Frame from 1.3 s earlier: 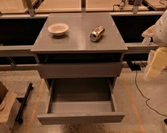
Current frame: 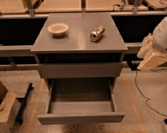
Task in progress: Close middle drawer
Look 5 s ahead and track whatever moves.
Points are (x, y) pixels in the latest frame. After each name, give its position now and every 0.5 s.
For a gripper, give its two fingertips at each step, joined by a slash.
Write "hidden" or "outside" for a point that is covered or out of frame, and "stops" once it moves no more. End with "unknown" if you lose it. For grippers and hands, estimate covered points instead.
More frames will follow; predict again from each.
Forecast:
robot gripper: (138, 69)/(138, 56) (136, 79)/(136, 74) (135, 83)/(135, 80) (131, 86)/(131, 84) (122, 96)/(122, 94) (119, 101)/(119, 98) (116, 105)/(115, 103) (112, 111)/(112, 109) (109, 115)/(109, 113) (107, 117)/(107, 115) (106, 118)/(106, 116)

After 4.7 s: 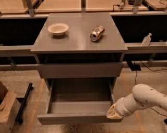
gray drawer: (81, 101) (81, 101) (81, 101) (81, 99) (81, 96) (81, 94) (81, 90) (81, 88) (81, 87) (81, 84) (81, 82)
robot gripper: (107, 117)/(107, 115) (106, 118)/(106, 116) (105, 121)/(105, 118) (104, 122)/(104, 120) (104, 117)/(104, 115) (103, 113)/(103, 111) (102, 111)/(102, 109) (102, 107)/(102, 106) (102, 99)/(102, 97) (101, 98)/(101, 97) (101, 95)/(101, 94)

